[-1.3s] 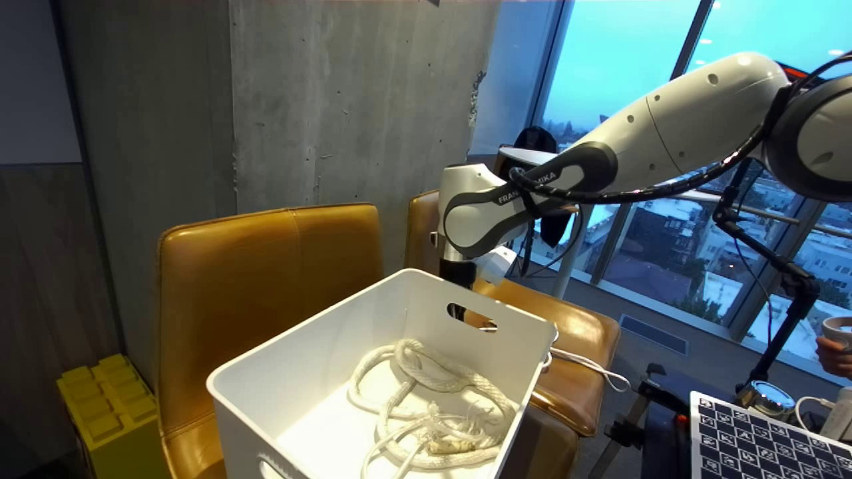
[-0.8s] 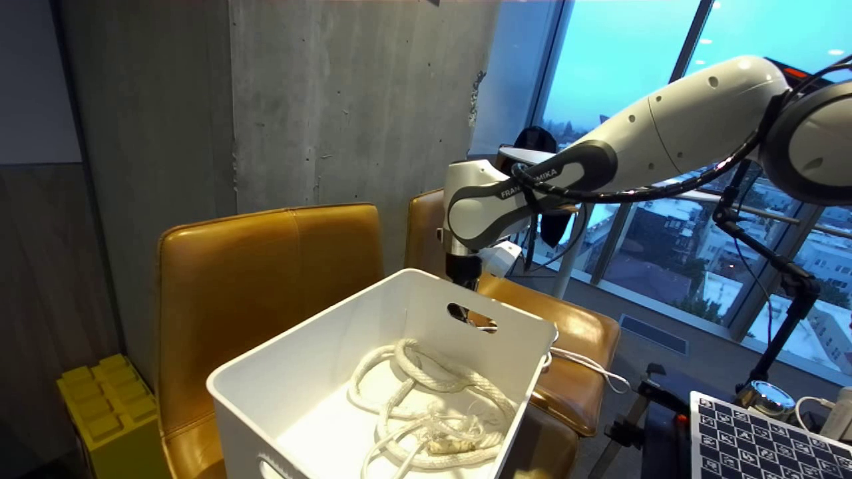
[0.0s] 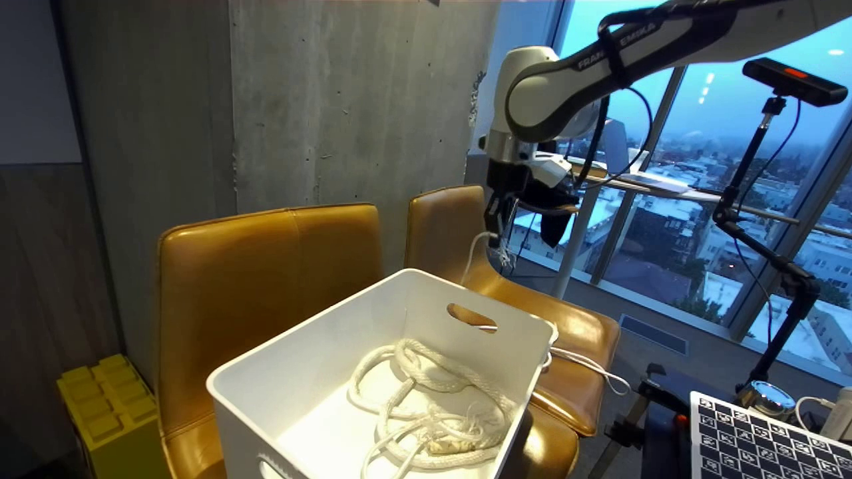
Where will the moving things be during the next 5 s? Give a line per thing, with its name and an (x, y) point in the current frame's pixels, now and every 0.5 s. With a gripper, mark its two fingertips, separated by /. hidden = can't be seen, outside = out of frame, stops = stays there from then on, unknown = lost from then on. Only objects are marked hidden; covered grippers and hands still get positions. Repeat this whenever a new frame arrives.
short frayed white rope: (483, 258) (511, 194) (513, 136) (516, 198) (467, 327) (447, 381) stops
gripper: (495, 246)/(495, 247) (517, 174)/(516, 174) (537, 95)/(536, 96) (541, 157)/(540, 158) (563, 197)/(556, 208) (599, 226)/(591, 242) (578, 255)/(571, 272) (540, 296)/(532, 317) (530, 335)/(523, 361) (544, 346)/(538, 370) (548, 345)/(545, 353)

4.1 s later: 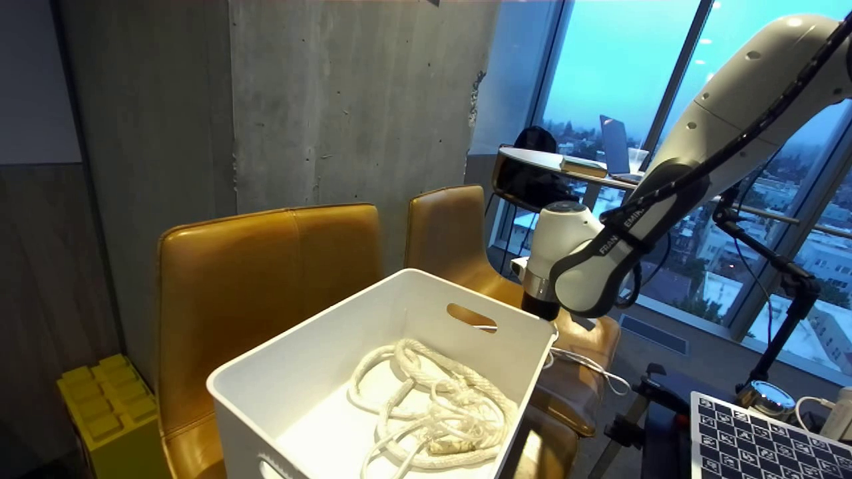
long thin white cord: (555, 354) (556, 353) (556, 352) (555, 348) (532, 295) (515, 234) (502, 161) (491, 131) (484, 183) (476, 236) (467, 286)
gripper: (532, 337)/(524, 364) (545, 347)/(539, 369) (548, 344)/(545, 351) (545, 332)/(545, 332) (539, 273)/(539, 273) (542, 191)/(542, 191) (540, 77)/(540, 77) (526, 6)/(526, 6) (515, 125)/(515, 125) (517, 178)/(517, 178) (500, 193)/(495, 199)

